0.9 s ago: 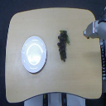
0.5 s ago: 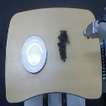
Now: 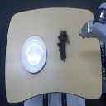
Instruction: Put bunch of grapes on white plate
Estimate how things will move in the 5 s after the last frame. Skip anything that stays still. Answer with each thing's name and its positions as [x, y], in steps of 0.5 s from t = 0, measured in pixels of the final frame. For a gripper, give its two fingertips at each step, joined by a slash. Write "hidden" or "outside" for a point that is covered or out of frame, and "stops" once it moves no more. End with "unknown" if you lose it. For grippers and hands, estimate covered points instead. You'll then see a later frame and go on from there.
bunch of dark grapes: [63, 45] [63, 45] [63, 45] [63, 45] [63, 45] [63, 45] [63, 45] [63, 45] [63, 46] [62, 46] [60, 42]
robot gripper: [84, 38]/[96, 39] [74, 36]/[86, 37] [65, 37]/[78, 39] [61, 39]/[73, 40] [58, 40]/[70, 42] [57, 42]/[68, 44] [58, 43]/[67, 45] [59, 44]/[66, 45] [60, 44]/[65, 45] [60, 44]/[64, 44] [58, 40]/[62, 41]

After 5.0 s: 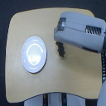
bunch of dark grapes: [60, 42] [50, 42] [37, 47] [32, 54] [33, 55] [33, 56] stops
robot gripper: [58, 40]/[62, 41] [48, 39]/[52, 39] [35, 44]/[39, 44] [30, 51]/[34, 51] [30, 53]/[34, 53] [31, 53]/[35, 53] [29, 54]/[37, 53] [27, 53]/[38, 52] [25, 50]/[37, 50] [23, 47]/[36, 47] [27, 42]/[41, 42]

